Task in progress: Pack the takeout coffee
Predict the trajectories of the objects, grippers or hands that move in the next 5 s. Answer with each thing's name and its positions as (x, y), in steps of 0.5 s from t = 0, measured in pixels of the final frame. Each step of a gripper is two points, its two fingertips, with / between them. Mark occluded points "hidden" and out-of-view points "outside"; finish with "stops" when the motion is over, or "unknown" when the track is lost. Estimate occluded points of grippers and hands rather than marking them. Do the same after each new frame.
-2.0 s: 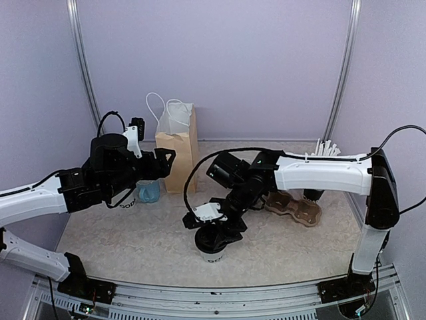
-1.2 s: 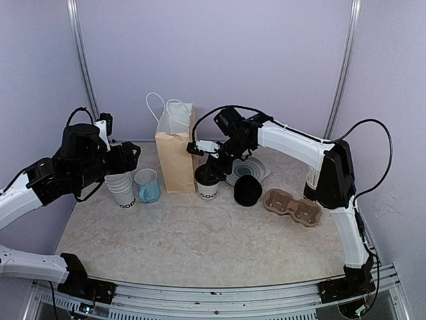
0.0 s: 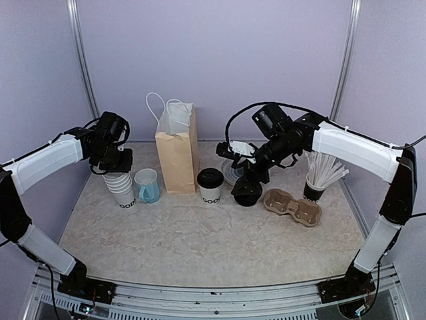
white paper cup: (116, 177) (114, 178) (109, 172) (108, 161) (151, 184) (207, 219) hidden hidden (218, 238) stops
robot's left gripper: (123, 167)/(130, 167) (122, 170)/(122, 170) (117, 163)/(117, 163) (116, 153)/(117, 154) (162, 150)/(162, 150) (213, 214)/(213, 215) (224, 236)/(224, 237) (227, 239)/(228, 241) (226, 235)/(230, 243) (215, 193)/(227, 206) (199, 182)/(213, 192)
robot's right gripper: (232, 194)/(233, 168) (231, 197)/(231, 172) (230, 197)/(229, 172) (230, 198)/(229, 174) (247, 193)/(251, 173) (252, 181)/(257, 170) (251, 178)/(255, 171) (252, 177)/(252, 176) (251, 177)/(251, 177) (249, 192)/(250, 184) (247, 202)/(247, 194)

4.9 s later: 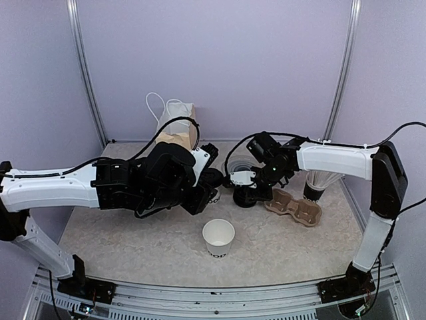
black plastic lid: (245, 191) (245, 191) (243, 186) (234, 170) (225, 155) (225, 154) (224, 154) (216, 168) (202, 210) (213, 222) (217, 225)
robot's left gripper: (201, 183)/(216, 193) (196, 179)/(211, 188) (193, 179)/(208, 188) (178, 173)/(198, 186) (199, 153)/(220, 176) (214, 147)/(235, 171) (216, 150)/(234, 171) (203, 152)/(220, 168) (188, 205)/(204, 221) (201, 217)/(216, 232) (205, 219)/(220, 235)
robot's right gripper: (247, 202)/(247, 193) (248, 202)/(247, 197) (246, 199)/(246, 197) (235, 172)/(235, 171) (235, 164)/(233, 163) (236, 162)/(235, 161) (237, 164)/(233, 160) (253, 179)/(248, 167) (250, 192)/(247, 181) (242, 218)/(239, 210) (242, 225)/(239, 218)

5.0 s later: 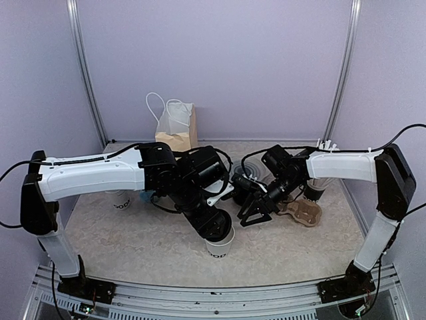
white paper cup: (218, 238) (218, 238) (220, 237) (222, 237) (225, 237) (227, 235) (225, 234) (222, 233) stops
robot's right gripper: (242, 225)/(239, 218) (242, 225)/(239, 218) (242, 227)/(239, 220) (242, 227)/(239, 220) (242, 229)/(240, 222) (243, 235)/(243, 232) (241, 239)/(240, 236) (239, 239)/(238, 237) (236, 239)/(235, 237) stops

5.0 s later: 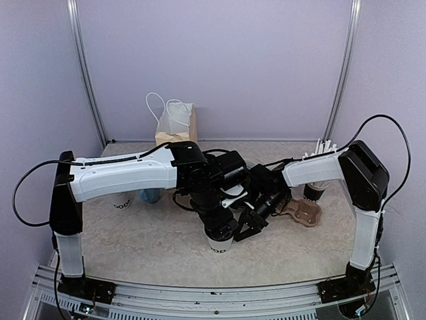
robot's left gripper: (211, 215)/(228, 237) (203, 199)/(224, 223) (200, 209)/(217, 214) (205, 217)/(219, 219) (204, 224)/(216, 225) (205, 222)/(217, 223) (197, 200)/(212, 202) (195, 210)/(205, 209) (197, 216)/(205, 216) (196, 219)/(205, 218) (201, 218)/(208, 217)
robot's right gripper: (235, 240)/(235, 238) (241, 237)/(241, 232) (242, 216)/(242, 212) (237, 222)/(236, 220) (233, 225)/(233, 225) (233, 225)/(234, 224) (236, 222)/(236, 218) (232, 225)/(231, 208) (222, 235)/(219, 213) stops

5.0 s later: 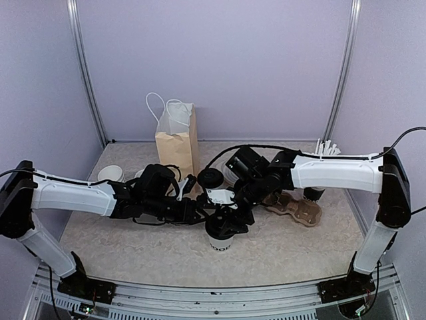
white paper cup: (220, 233) (221, 233) (225, 235) (234, 238) (241, 238) (240, 238) (236, 233) (232, 222) (230, 207) stops
black plastic lid: (220, 225) (221, 226) (223, 227) (232, 230) (242, 231) (241, 231) (237, 226) (232, 215) (230, 199) (230, 198) (233, 197)
robot's left gripper: (200, 219)/(208, 218) (201, 221)/(208, 221) (202, 221)/(210, 222) (193, 210)/(207, 213) (200, 208)/(216, 221) (195, 192)/(214, 203) (183, 187)/(202, 195) (178, 187)/(197, 194) (153, 159)/(173, 160) (131, 117)/(148, 111) (154, 125)/(163, 122)
robot's right gripper: (221, 236)/(218, 215) (220, 237)/(218, 216) (222, 237)/(219, 215) (223, 238)/(220, 216) (246, 217)/(240, 190) (252, 243)/(243, 215) (244, 246)/(238, 219) (231, 226)/(231, 201) (231, 211)/(235, 189) (231, 211)/(236, 187) (242, 197)/(247, 171)

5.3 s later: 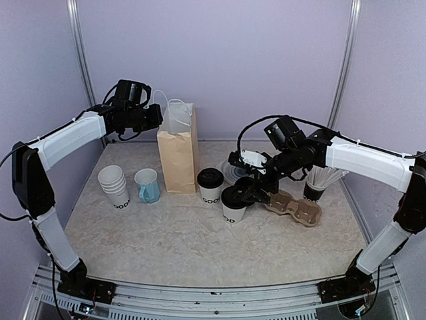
brown paper bag with handles: (179, 148) (175, 127) (179, 115) (184, 133) (186, 178) (180, 205) (172, 212) (170, 213) stops
robot's left gripper: (160, 120)/(161, 120) (160, 102)/(160, 101) (167, 85)/(168, 85) (157, 102)/(157, 102) (155, 153)/(156, 153) (154, 184)/(164, 177) (115, 127)/(132, 123) (117, 125)/(135, 133) (118, 133)/(135, 137) (125, 160)/(139, 163) (121, 157)/(136, 159)
robot's right gripper: (243, 199)/(248, 173) (241, 179)/(247, 153) (223, 121)/(236, 99) (214, 116)/(222, 97) (214, 132)/(220, 115) (217, 157)/(222, 140) (228, 182)/(228, 162) (210, 222)/(200, 205) (195, 252)/(194, 250) (219, 187)/(219, 182) (204, 265)/(200, 260)

